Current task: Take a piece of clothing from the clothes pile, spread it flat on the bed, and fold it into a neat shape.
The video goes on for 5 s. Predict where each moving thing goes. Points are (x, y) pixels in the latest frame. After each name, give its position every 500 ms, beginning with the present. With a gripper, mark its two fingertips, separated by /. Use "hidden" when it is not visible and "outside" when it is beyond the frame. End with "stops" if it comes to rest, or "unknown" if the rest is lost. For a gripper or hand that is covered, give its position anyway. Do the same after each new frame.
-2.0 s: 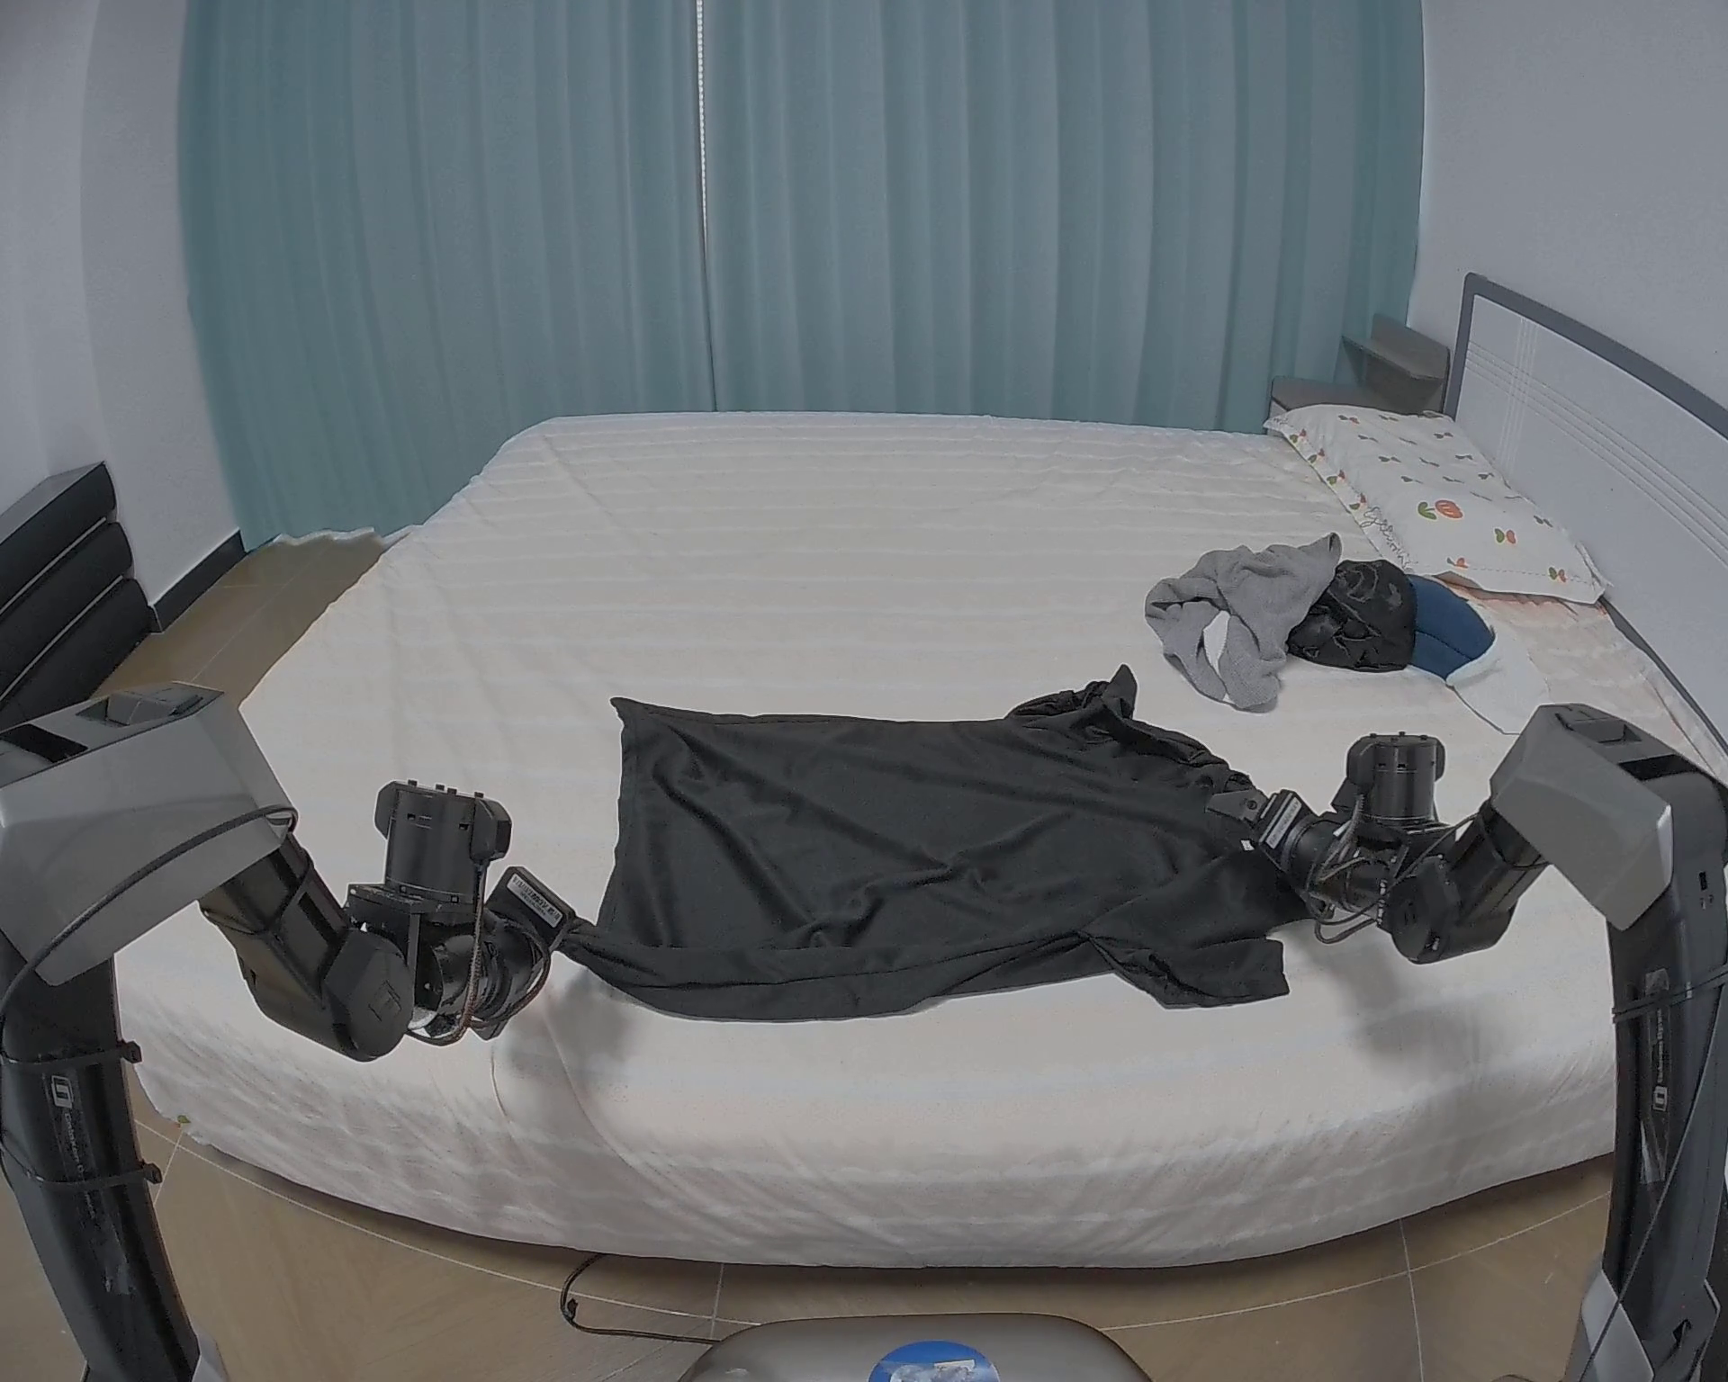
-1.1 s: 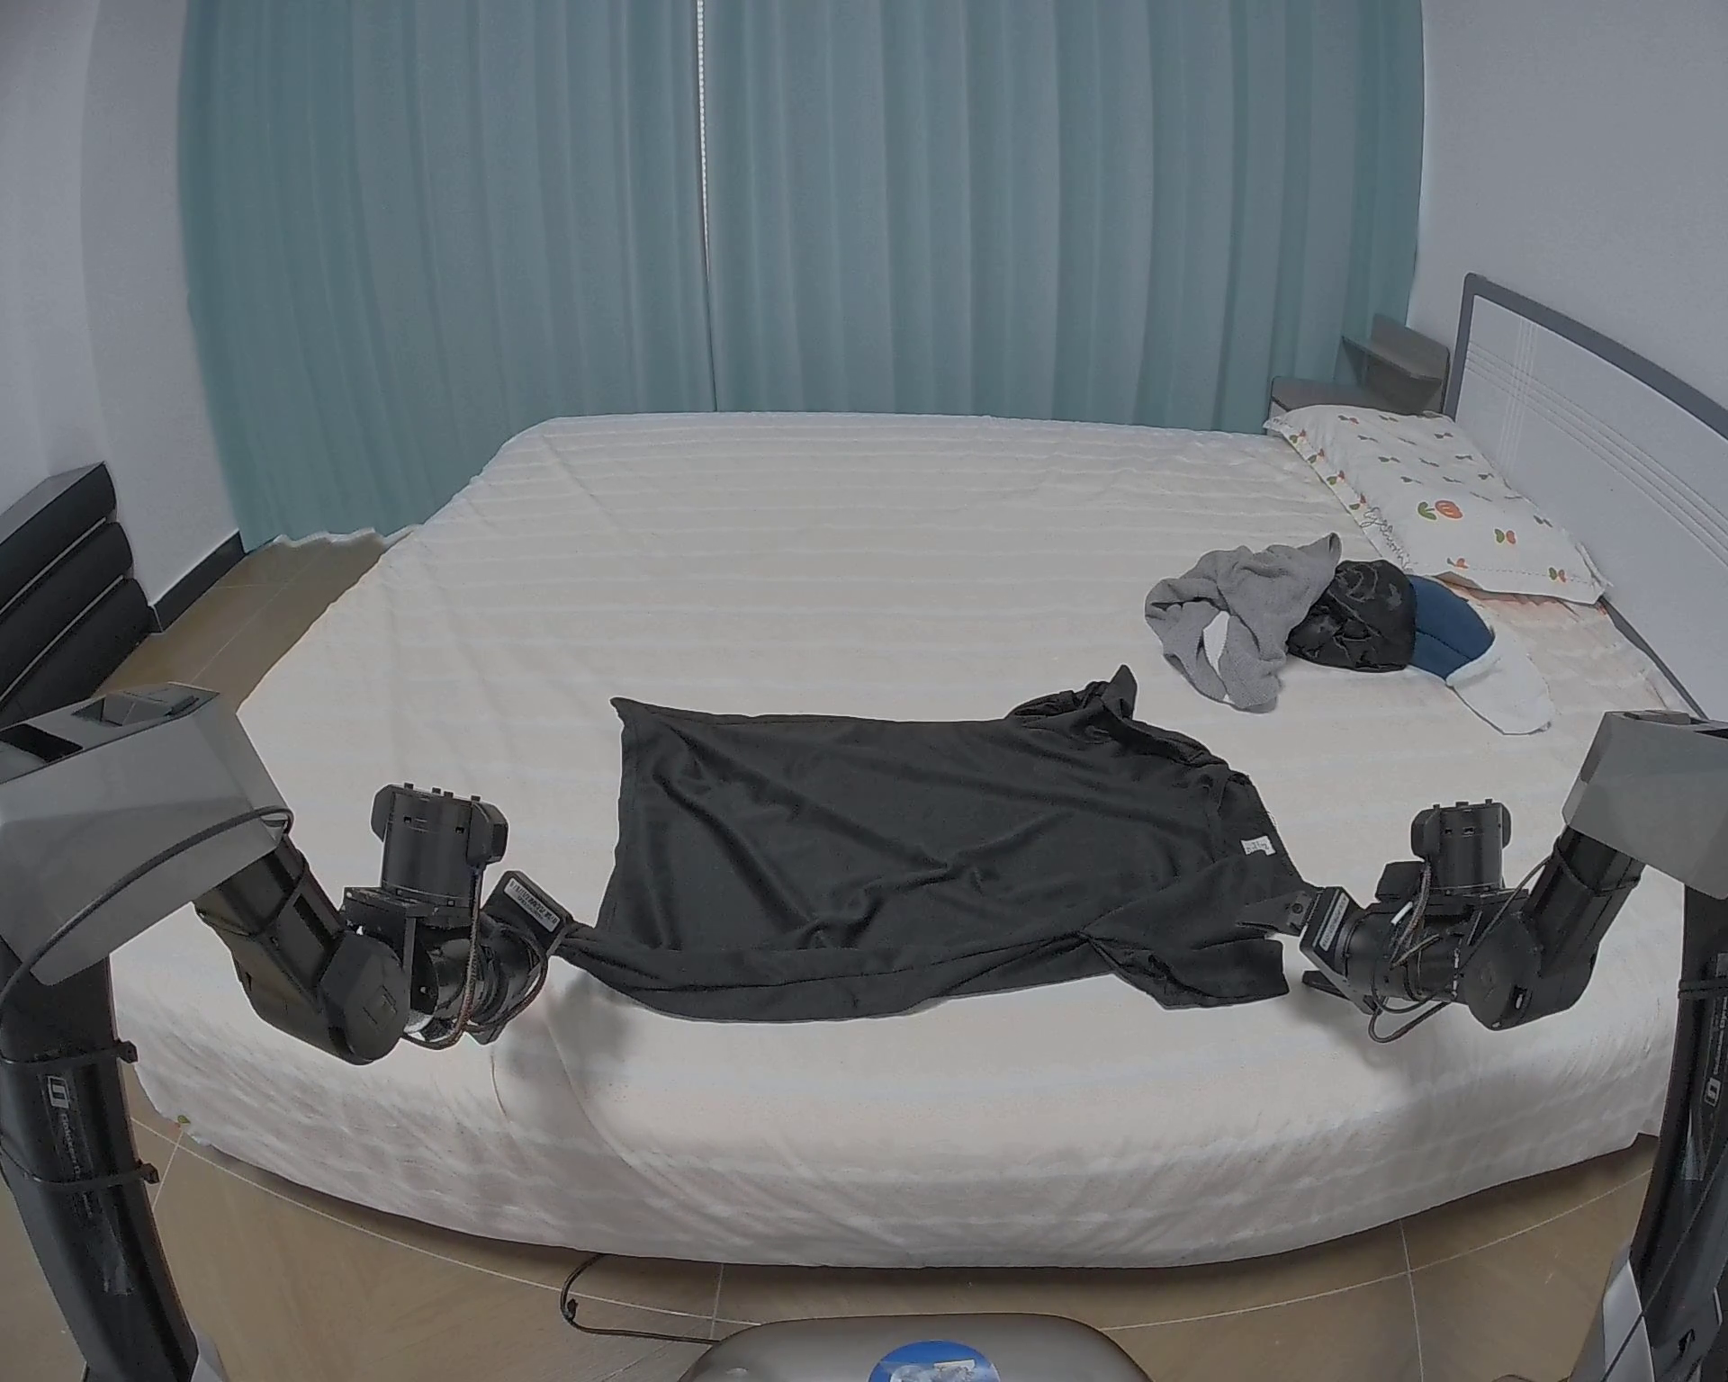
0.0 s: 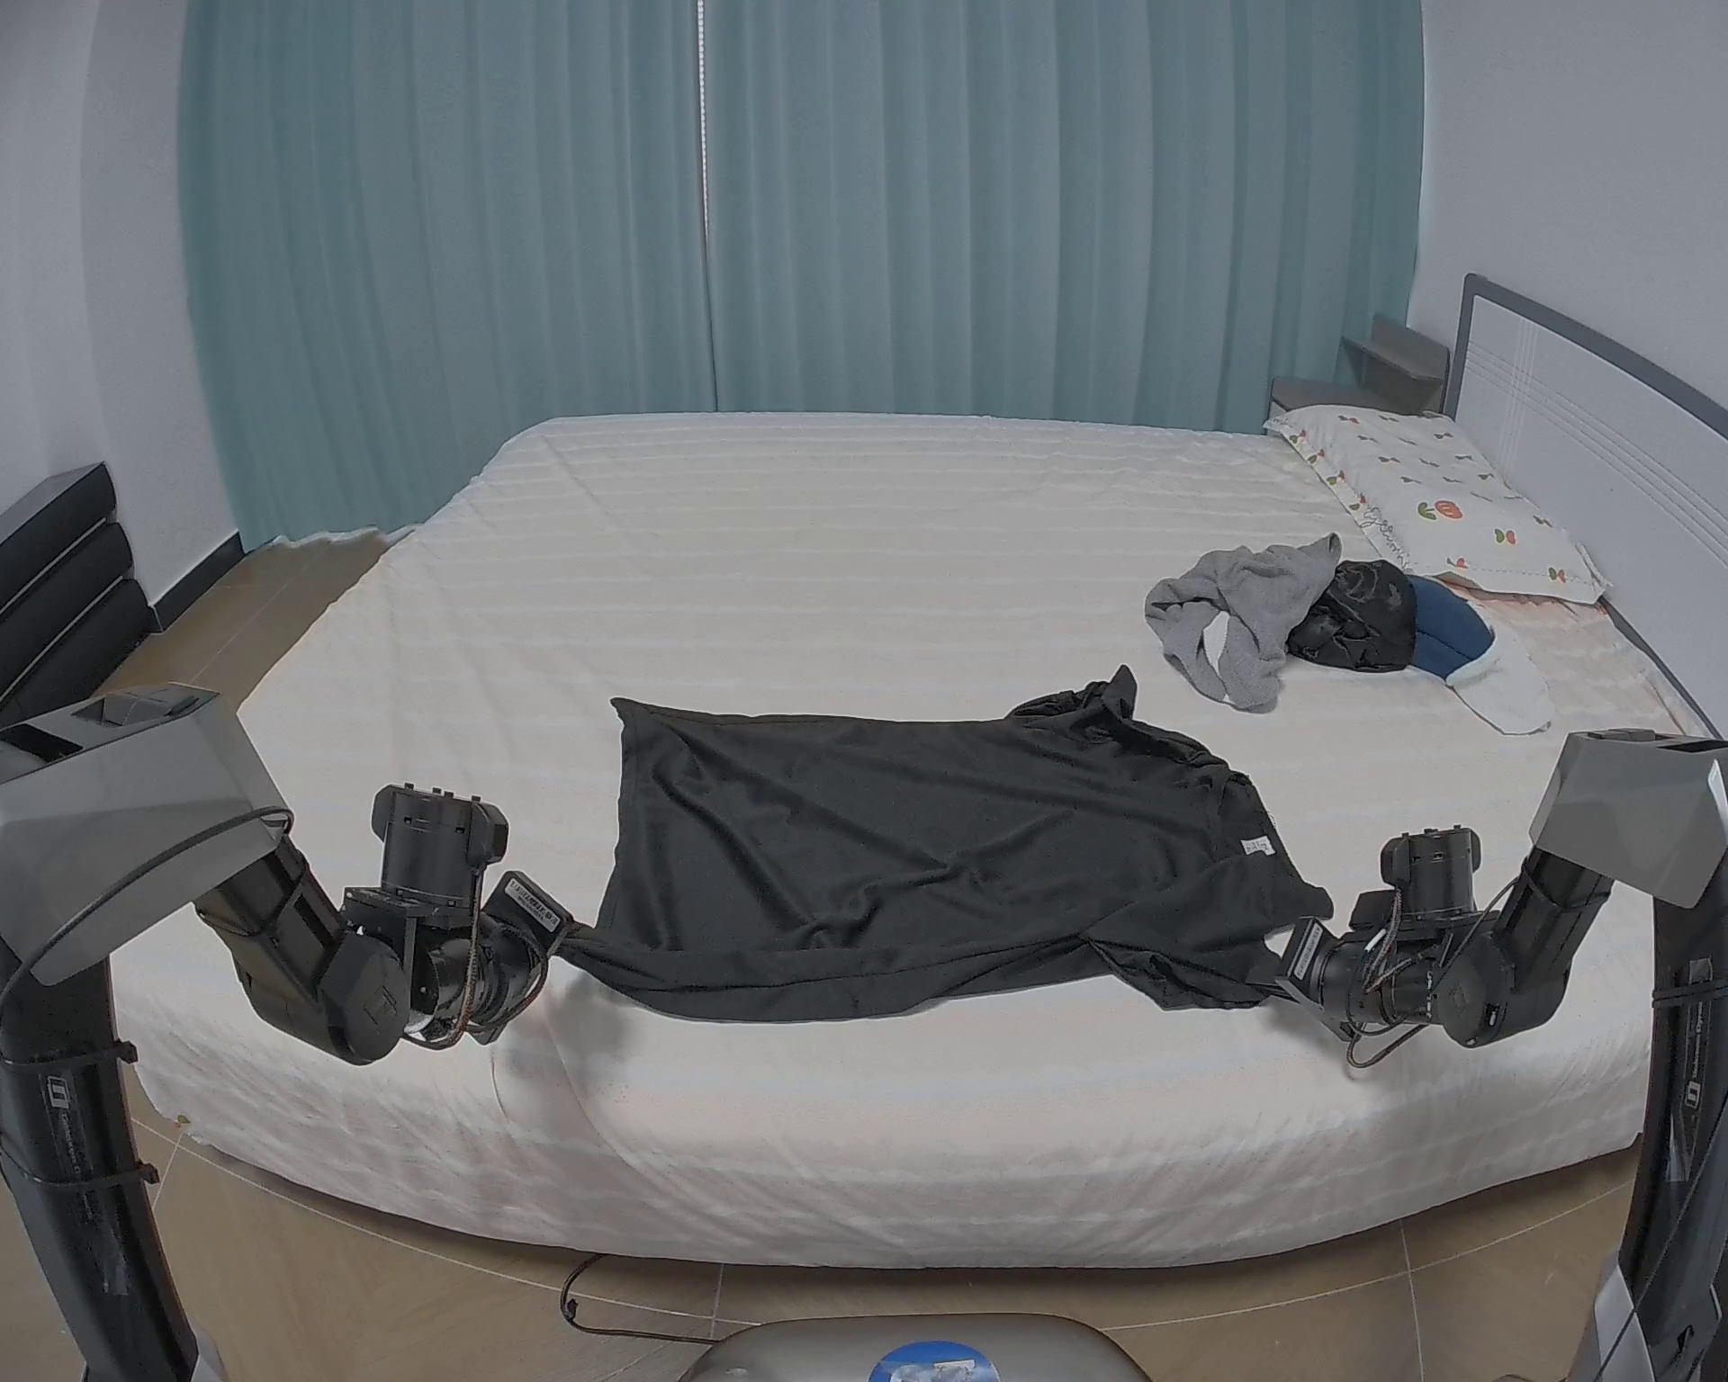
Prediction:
black T-shirt: (932, 858) (940, 883) (948, 908) (953, 924) (953, 926) (953, 927) (977, 931) (988, 977) (990, 1022) (993, 1057) (994, 1063)
robot's left gripper: (549, 951)/(553, 945) (533, 953)/(537, 948) (502, 1032)/(508, 1028) (520, 1085)/(529, 1080) (481, 1082)/(583, 1023) (472, 1054)/(569, 985) (479, 1037)/(568, 958) stops
robot's right gripper: (1255, 967)/(1259, 970) (1322, 1008)/(1325, 1011) (1351, 1130)/(1355, 1132) (1329, 1167)/(1341, 1171) (1303, 976)/(1368, 1026) (1279, 940)/(1335, 1010) (1280, 932)/(1334, 1007) (1267, 926)/(1322, 998) (1265, 920)/(1321, 992) (1247, 861)/(1311, 928) (1212, 787)/(1282, 848)

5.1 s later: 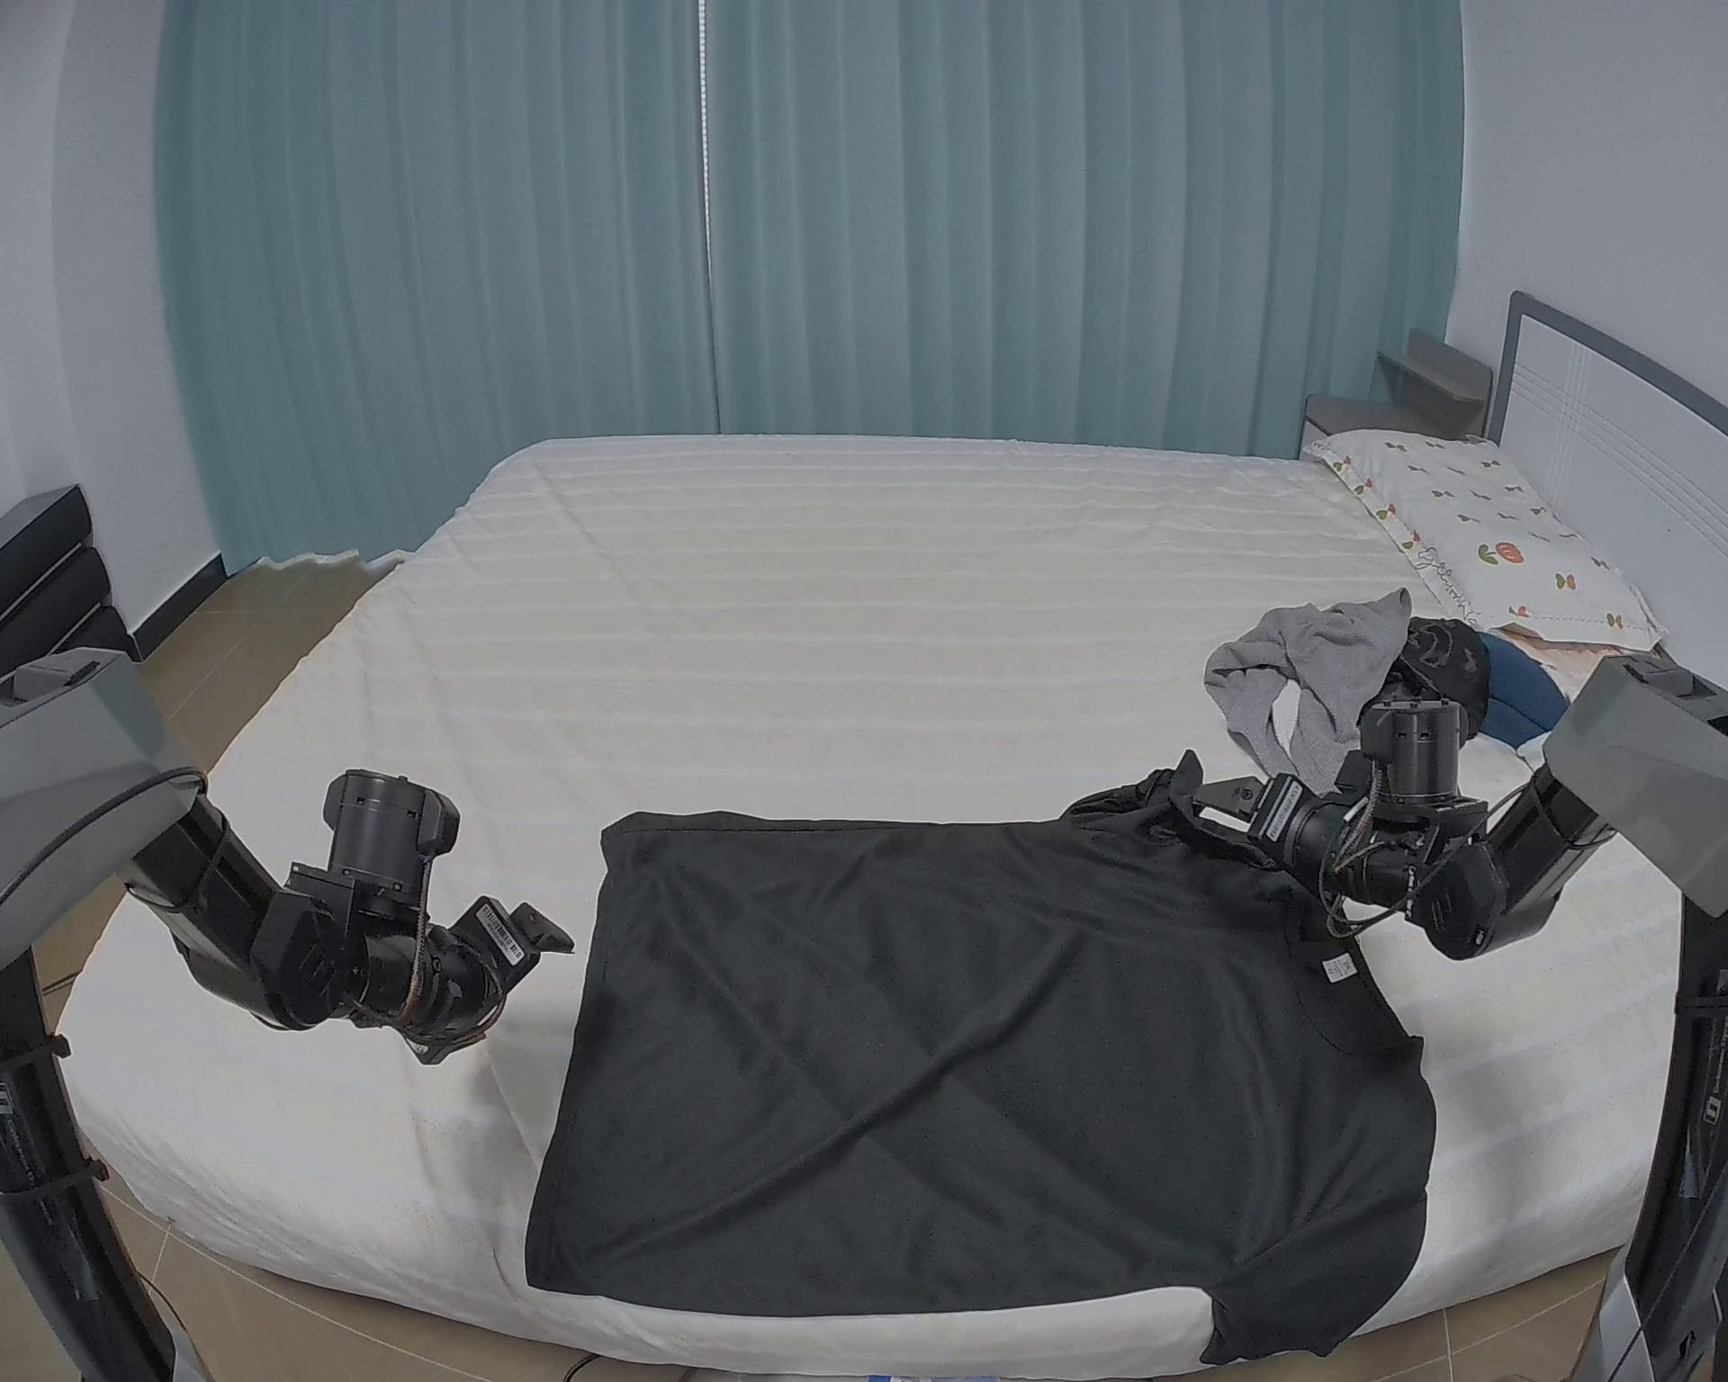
robot's left gripper: (484, 1031)/(569, 947) (510, 1039)/(586, 946) (513, 1041)/(588, 948) (510, 1037)/(584, 944) (513, 993)/(586, 898) (530, 867)/(595, 775) (582, 847)/(645, 766) (627, 837)/(633, 831) (613, 823)/(616, 818) (612, 820)/(616, 816) (597, 788)/(600, 783)
robot's right gripper: (1201, 782)/(1272, 841) (1164, 754)/(1241, 807) (1159, 775)/(1209, 805) (1194, 732)/(1198, 735) (1186, 714)/(1240, 754) (1191, 724)/(1260, 775) (1228, 713)/(1296, 764) (1225, 729)/(1293, 776) (1198, 763)/(1271, 795) (1236, 766)/(1239, 768) (1277, 726)/(1280, 729)

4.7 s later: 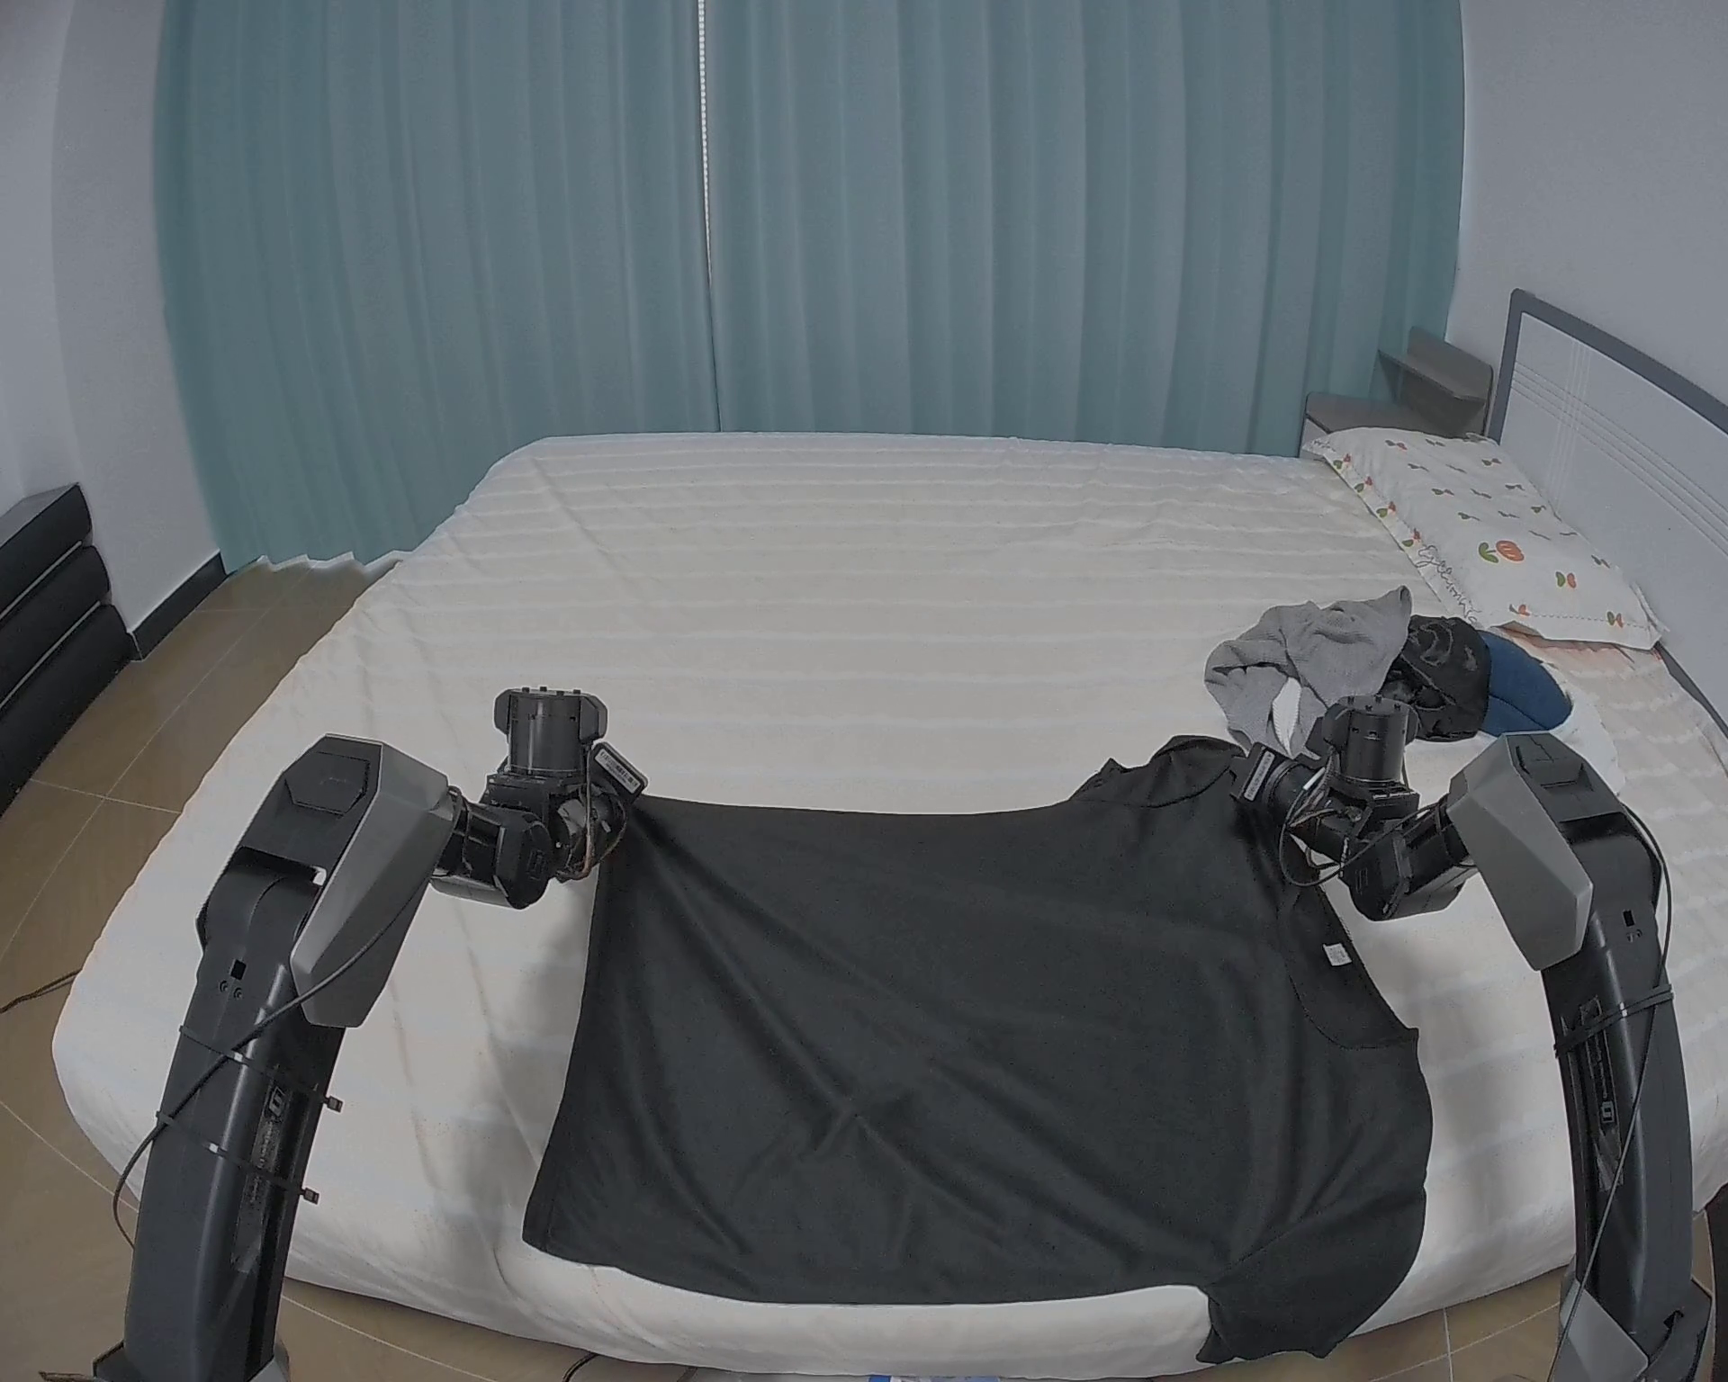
black T-shirt: (991, 1047) (985, 1020) (985, 1018) (985, 1022) (985, 1023) (984, 982) (983, 947) (942, 950) (891, 961) stops
robot's left gripper: (602, 794)/(606, 789) (595, 790)/(599, 786) (599, 800)/(604, 793) (570, 843)/(630, 768) (532, 877)/(591, 789) (510, 1004)/(573, 906) (525, 1036)/(584, 930) (529, 1048)/(590, 943) (509, 1053)/(577, 955) (456, 1102)/(529, 1013) (423, 1102)/(494, 1016)
robot's right gripper: (1245, 750)/(1249, 752) (1282, 718)/(1285, 720) (1274, 727)/(1278, 729) (1246, 724)/(1310, 772) (1296, 769)/(1353, 835) (1334, 849)/(1386, 932) (1337, 890)/(1386, 975) (1336, 894)/(1382, 982) (1321, 928)/(1370, 1013) (1270, 1030)/(1337, 1092) (1246, 1038)/(1312, 1099)

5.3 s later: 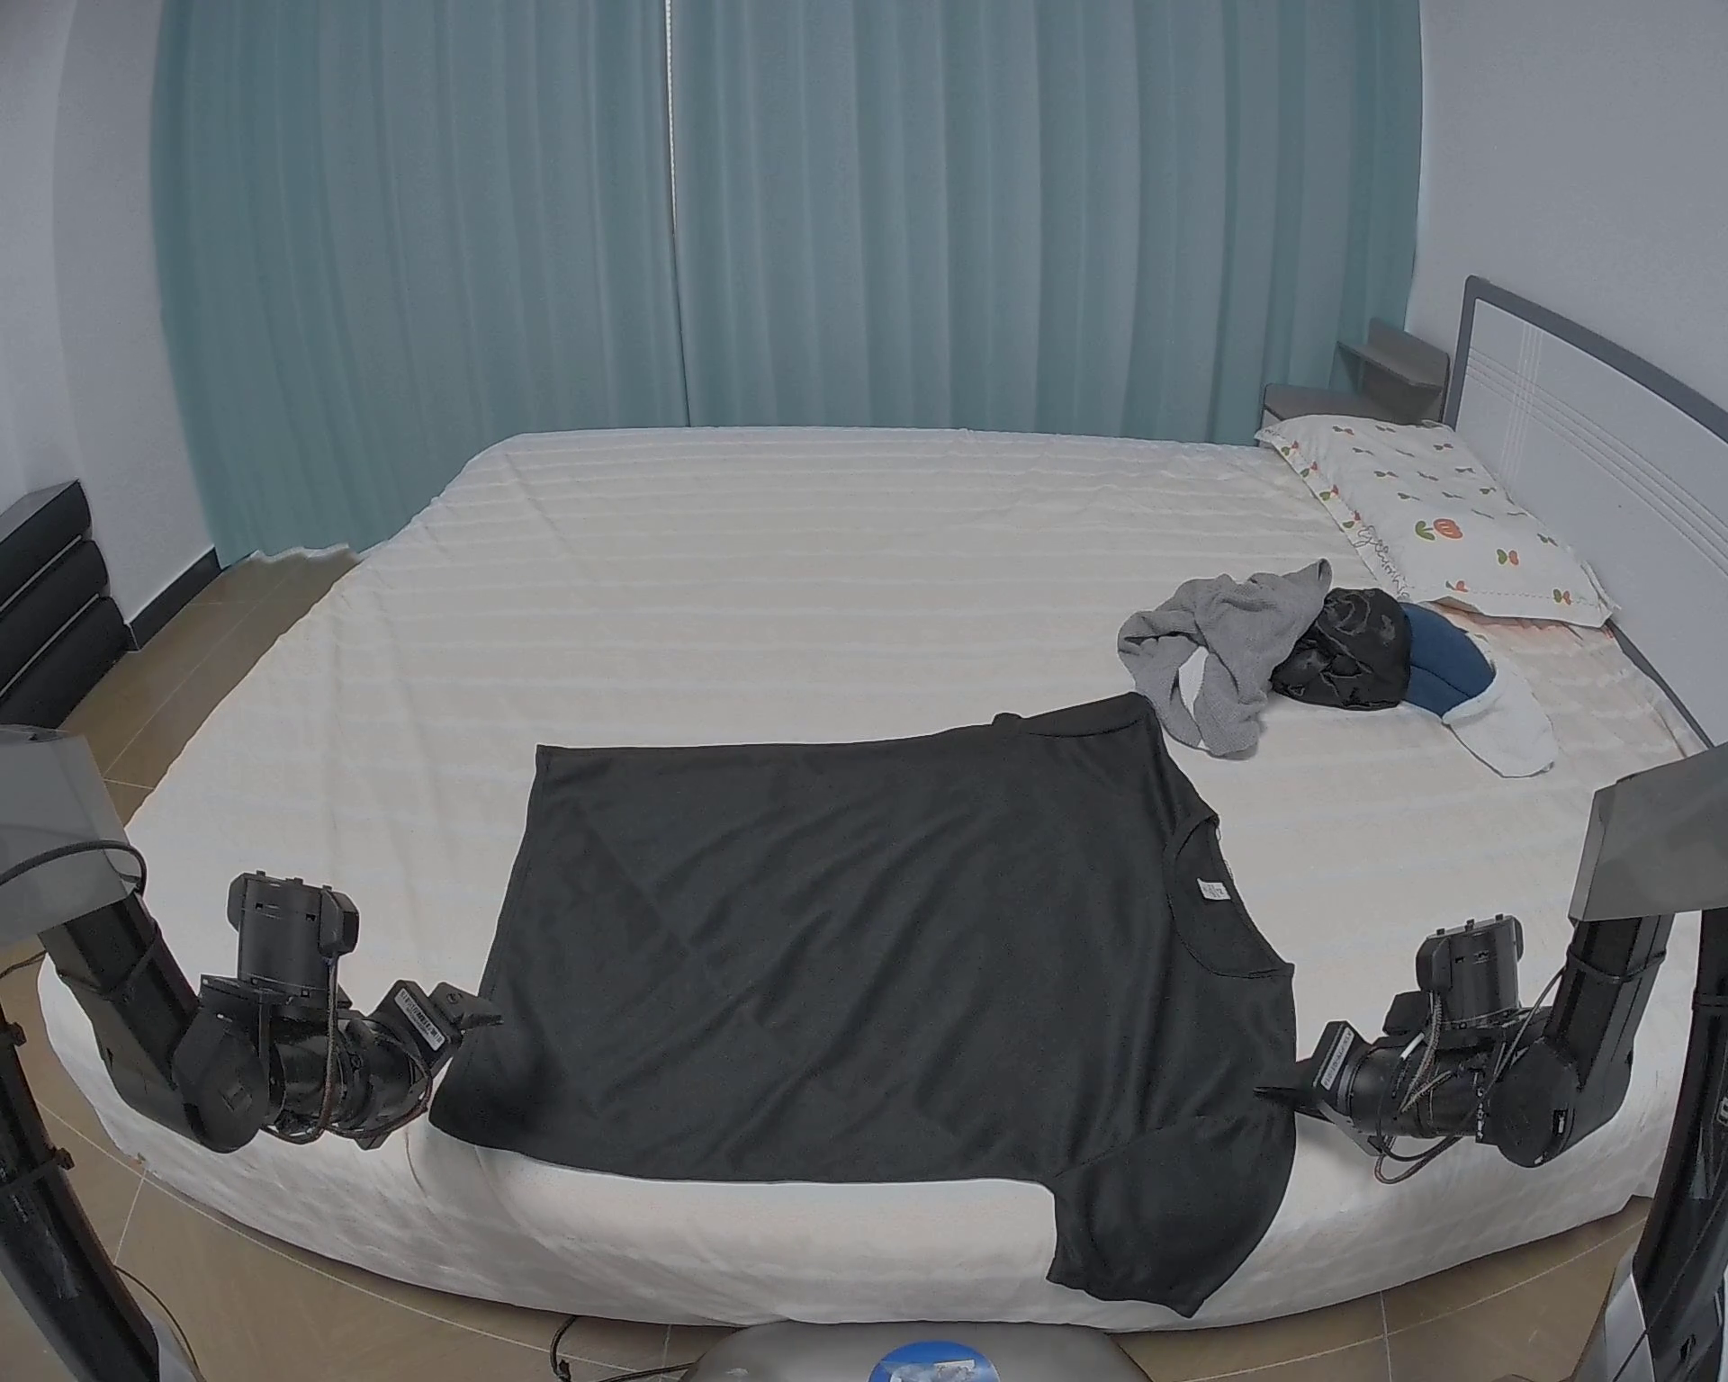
robot's left gripper: (422, 1104)/(494, 1018) (418, 1141)/(500, 1066) (434, 1144)/(516, 1071) (471, 1128)/(478, 1122) (443, 1160)/(448, 1158) (439, 1157)/(448, 1153) (412, 1180)/(505, 1122) (441, 1164)/(536, 1119) (476, 1157)/(503, 1144) (475, 1153)/(481, 1151) (476, 1153)/(481, 1150)
robot's right gripper: (1271, 1077)/(1283, 1088) (1321, 1095)/(1324, 1097) (1324, 1099)/(1328, 1102) (1322, 1098)/(1326, 1100) (1326, 1098)/(1330, 1100) (1329, 1101)/(1332, 1104) (1291, 1069)/(1353, 1110) (1290, 1059)/(1362, 1108) (1291, 1056)/(1362, 1105) (1276, 1035)/(1338, 1083) (1280, 1008)/(1284, 1011)

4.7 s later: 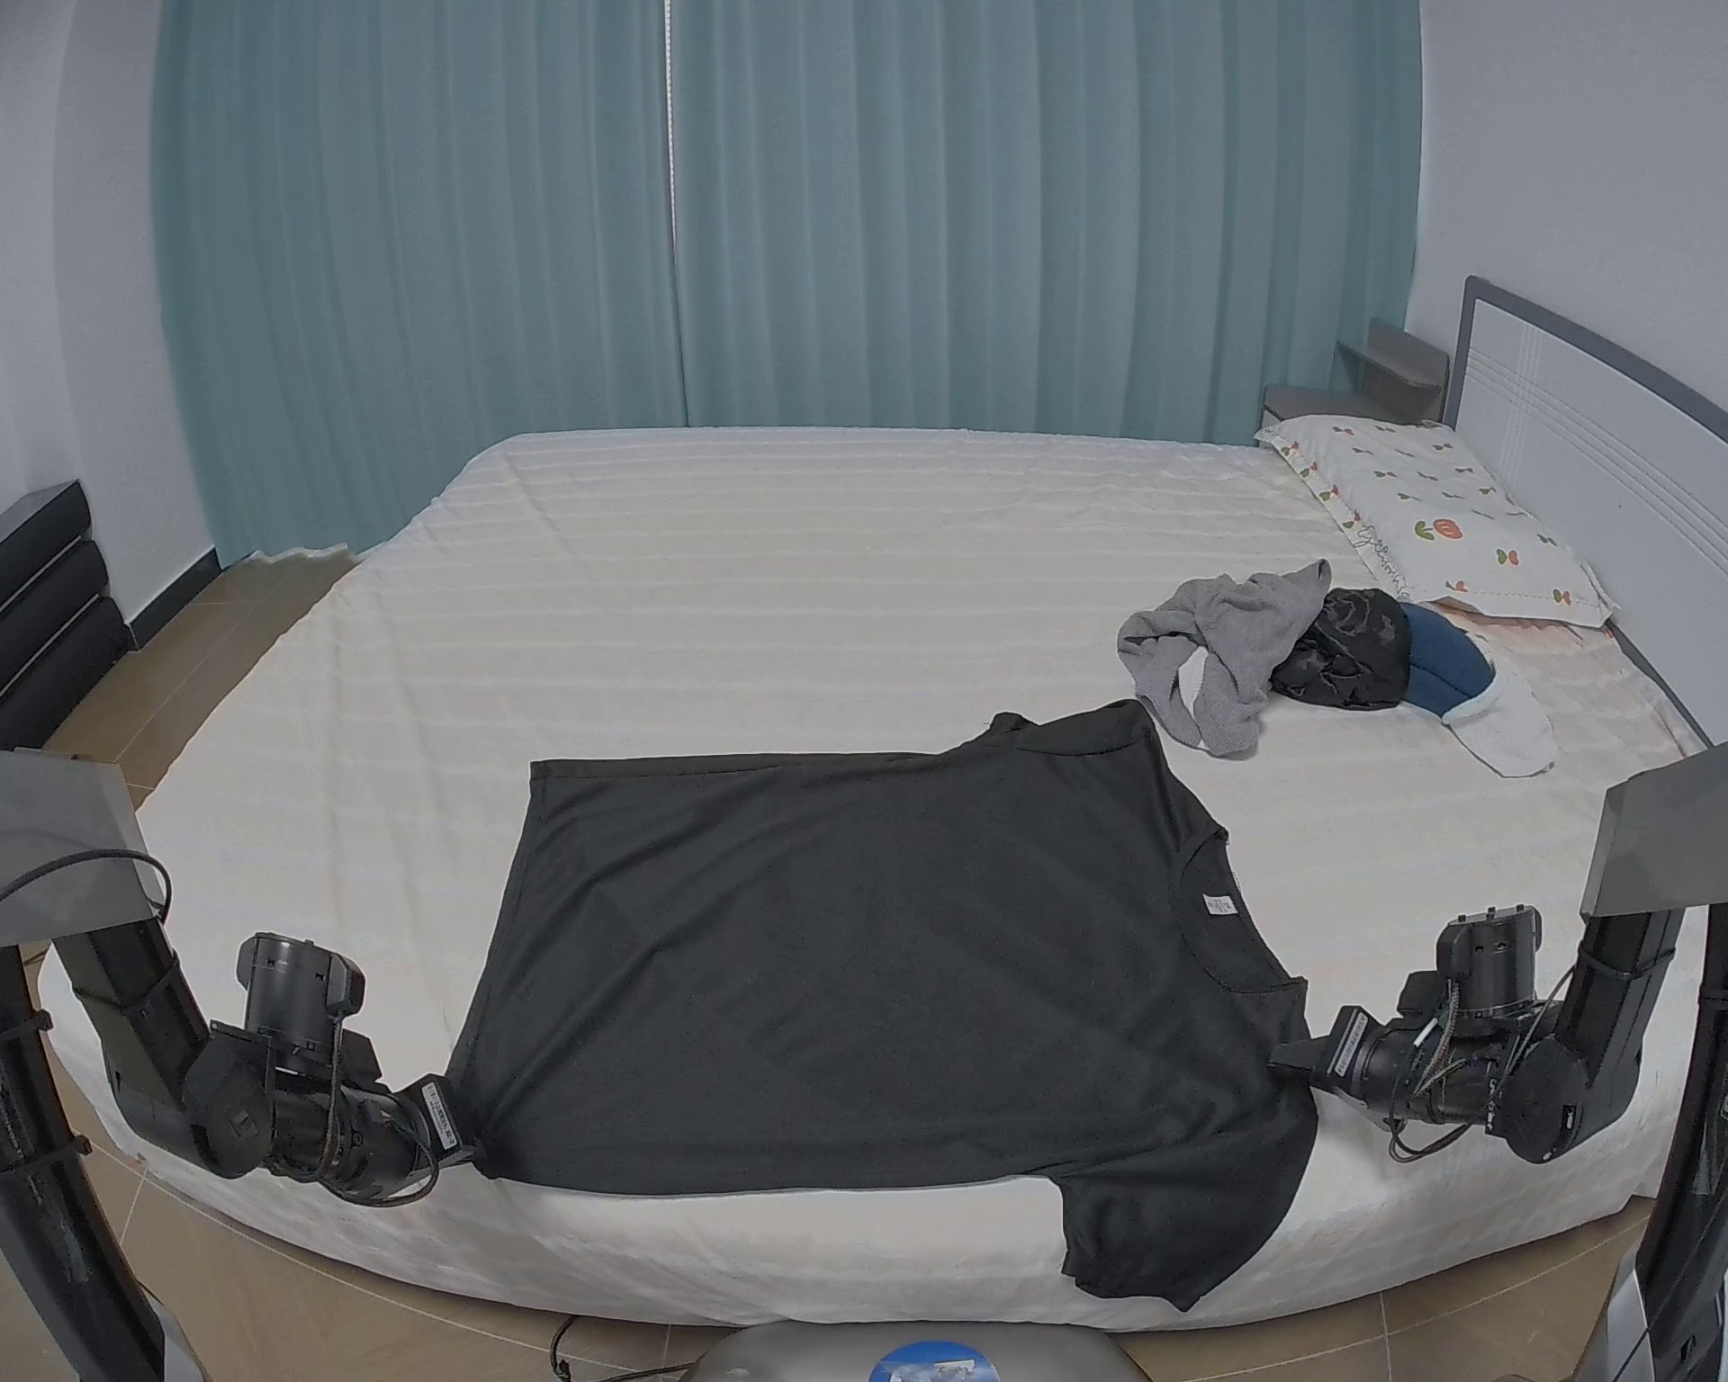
black T-shirt: (902, 972) (899, 966) (897, 960) (896, 958) (896, 958) (896, 961) (896, 965) (896, 969) (897, 997) (900, 1031) (901, 1062)
robot's left gripper: (475, 1153)/(480, 1151) (476, 1150)/(481, 1148) (477, 1151)/(482, 1148) (477, 1152)/(482, 1149) (475, 1147)/(480, 1144) (474, 1146)/(479, 1143) (466, 1139)/(471, 1136) (447, 1142)/(453, 1139) (438, 1190)/(444, 1188) (429, 1238)/(435, 1238) (420, 1275)/(426, 1276)
robot's right gripper: (1283, 1044)/(1298, 1055) (1275, 982)/(1279, 985) (1256, 958)/(1281, 977) (1270, 996)/(1328, 1050) (1233, 1083)/(1294, 1123) (1244, 1110)/(1263, 1122) (1287, 1125)/(1290, 1126) (1304, 1178)/(1308, 1180) (1315, 1237)/(1319, 1237) (1334, 1272)/(1339, 1271) (1349, 1292)/(1354, 1291)

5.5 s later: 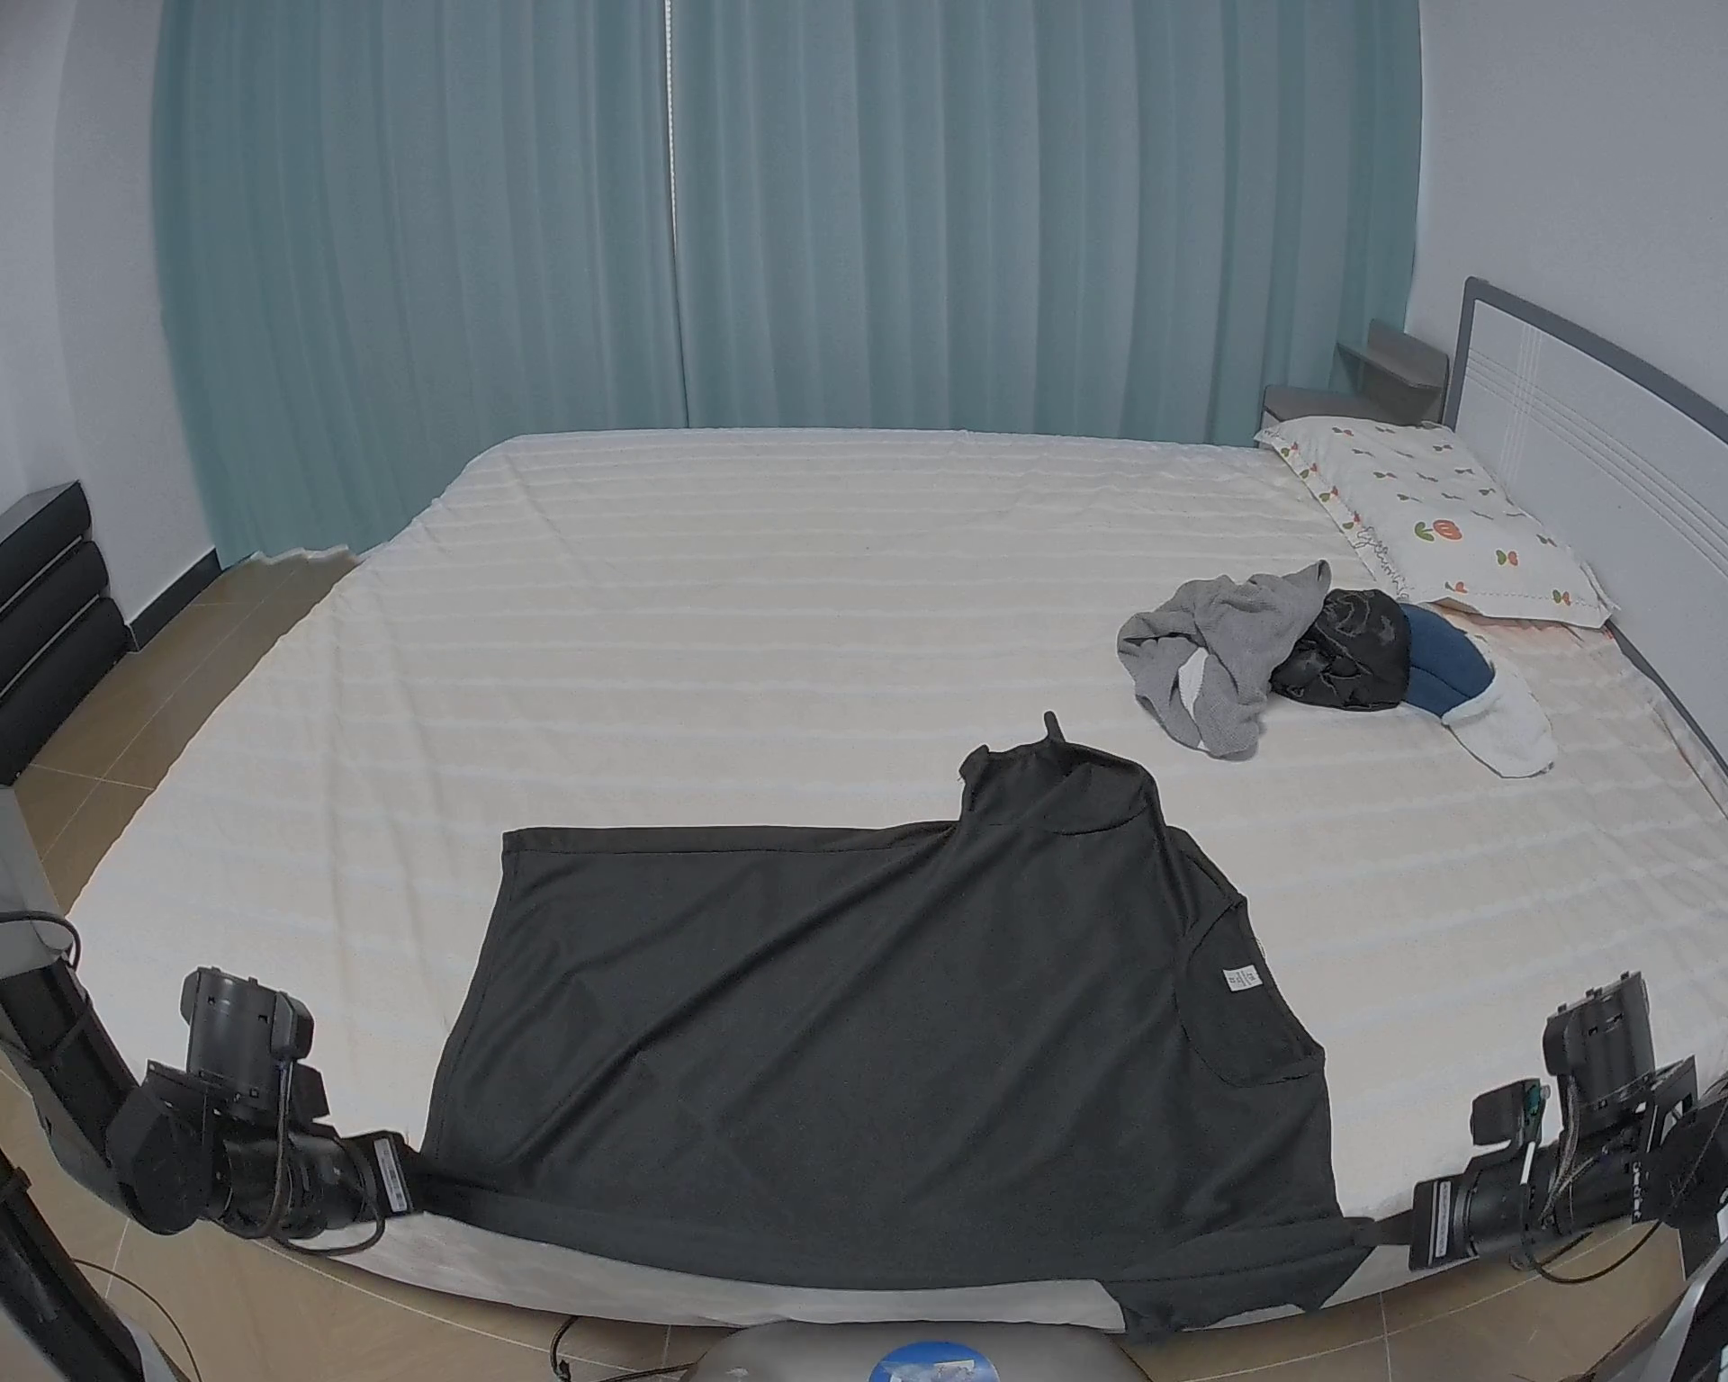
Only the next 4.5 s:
black T-shirt: (899, 1053) (891, 1015) (888, 1004) (886, 1000) (884, 997) (883, 996) (883, 996) (883, 996) (883, 1018) (883, 1032)
robot's left gripper: (405, 1175)/(411, 1174) (411, 1076)/(416, 1074) (392, 1077)/(398, 1074) (404, 1052)/(410, 1049) (442, 1038)/(448, 1035) (474, 1032)/(479, 1029) (453, 1059)/(545, 999) (408, 1022)/(489, 946) (413, 1011)/(484, 920) (419, 1063)/(506, 994)
robot's right gripper: (1364, 1208)/(1369, 1207) (1357, 1081)/(1362, 1082) (1368, 1062)/(1372, 1063) (1359, 1048)/(1364, 1049) (1310, 1010)/(1314, 1011) (1278, 1002)/(1283, 1003) (1233, 969)/(1316, 1011) (1256, 932)/(1319, 1014) (1250, 959)/(1309, 1040) (1248, 967)/(1307, 1048)

